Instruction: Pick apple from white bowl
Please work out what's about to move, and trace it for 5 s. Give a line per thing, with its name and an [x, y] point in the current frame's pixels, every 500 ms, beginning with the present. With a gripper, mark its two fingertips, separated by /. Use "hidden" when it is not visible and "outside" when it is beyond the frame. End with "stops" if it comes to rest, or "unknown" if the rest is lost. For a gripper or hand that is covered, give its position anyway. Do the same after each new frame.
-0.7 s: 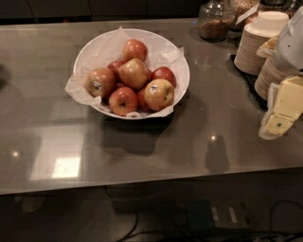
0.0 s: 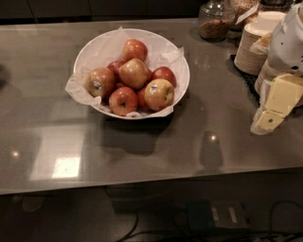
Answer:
robot gripper with yellow fingers: [256, 131]/[251, 49] [238, 119]/[238, 39] [232, 115]/[233, 36] [206, 117]/[216, 43] [186, 112]/[199, 54] [172, 104]/[184, 62] [162, 101]/[173, 63] [157, 105]/[168, 68] [152, 109]/[162, 72] [148, 109]/[157, 75] [143, 109]/[152, 79]

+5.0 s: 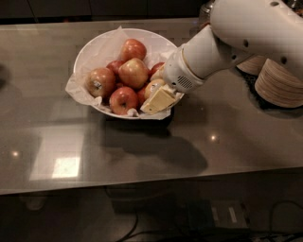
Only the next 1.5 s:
yellow apple with sticker: [159, 94] [162, 93] [165, 92] [167, 91]
robot gripper with yellow fingers: [143, 109]/[152, 79] [146, 107]/[155, 79] [150, 105]/[158, 78] [152, 104]/[160, 78]

